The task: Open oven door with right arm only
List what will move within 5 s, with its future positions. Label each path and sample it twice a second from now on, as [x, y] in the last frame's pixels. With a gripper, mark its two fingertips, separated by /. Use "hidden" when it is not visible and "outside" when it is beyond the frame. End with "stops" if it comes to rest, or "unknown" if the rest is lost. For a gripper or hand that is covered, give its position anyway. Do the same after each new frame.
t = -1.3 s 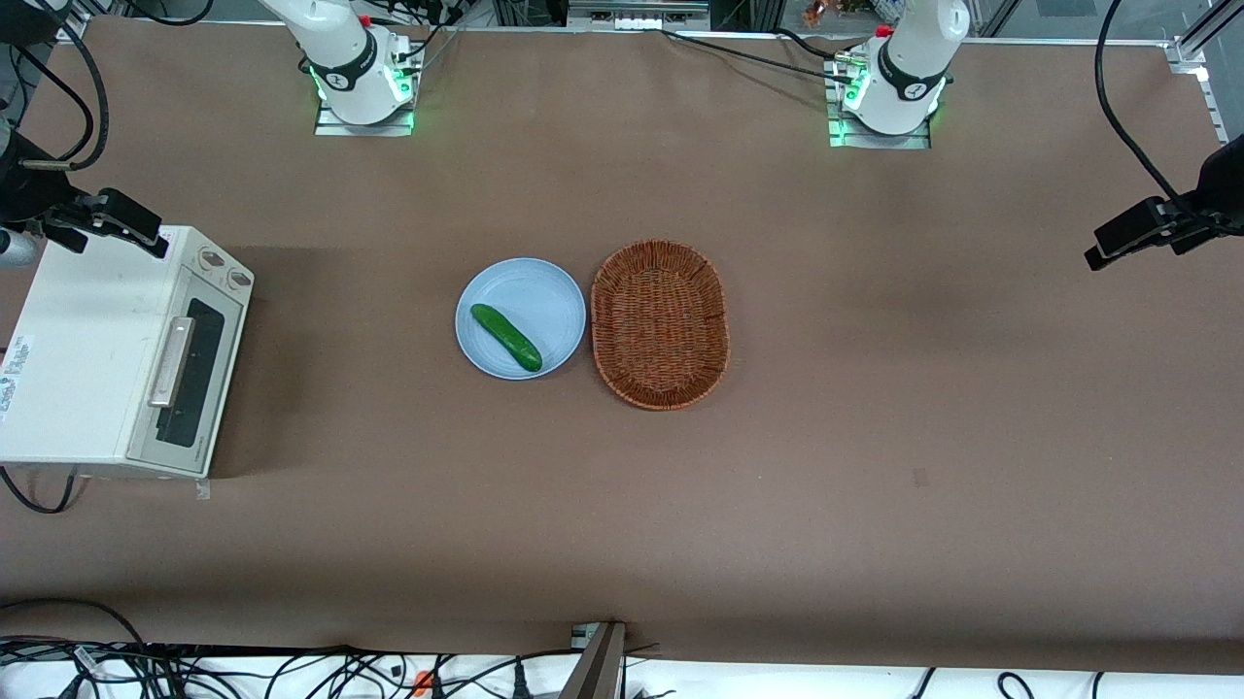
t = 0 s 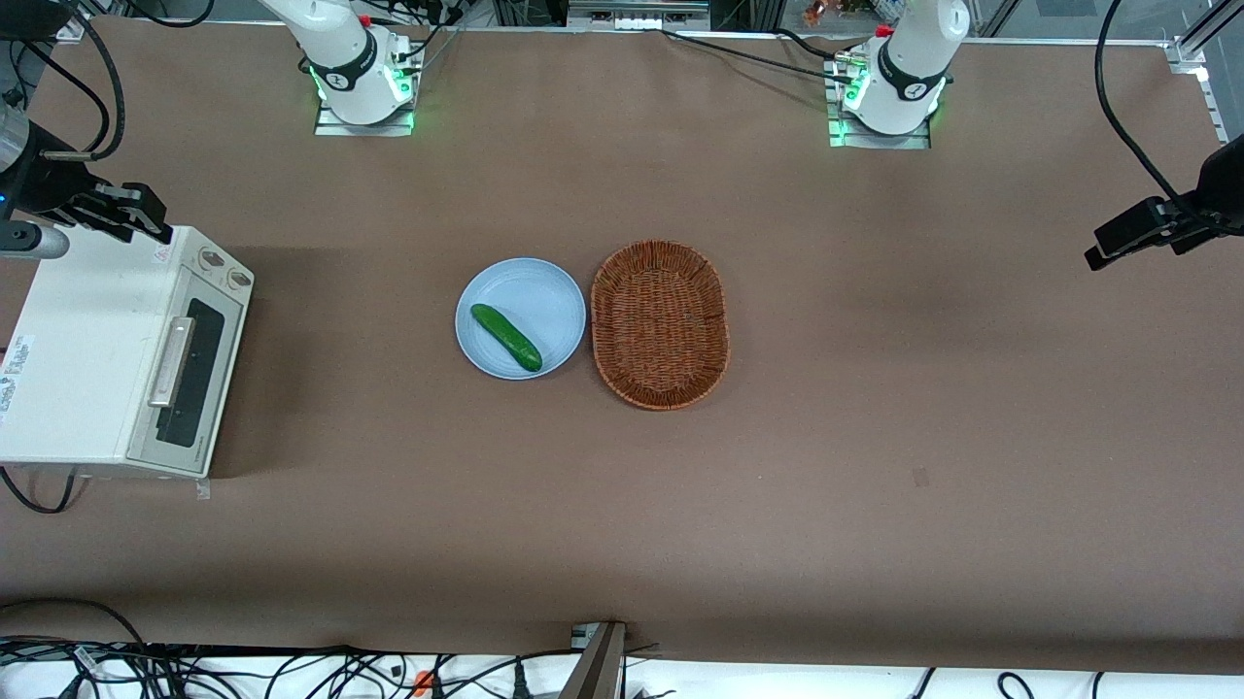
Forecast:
oven door with glass window: [187, 375] [187, 375] [187, 375] [187, 375] [195, 375] [212, 377] [229, 378] [244, 383] [260, 388] stops
left gripper: [171, 231]/[165, 243] [169, 285]/[164, 300] [178, 337]/[174, 352] [182, 351]/[178, 367] [200, 354]/[196, 369] [234, 359]/[230, 374] [269, 364]/[265, 379] [293, 373]/[289, 388] [314, 383]/[310, 399] stops

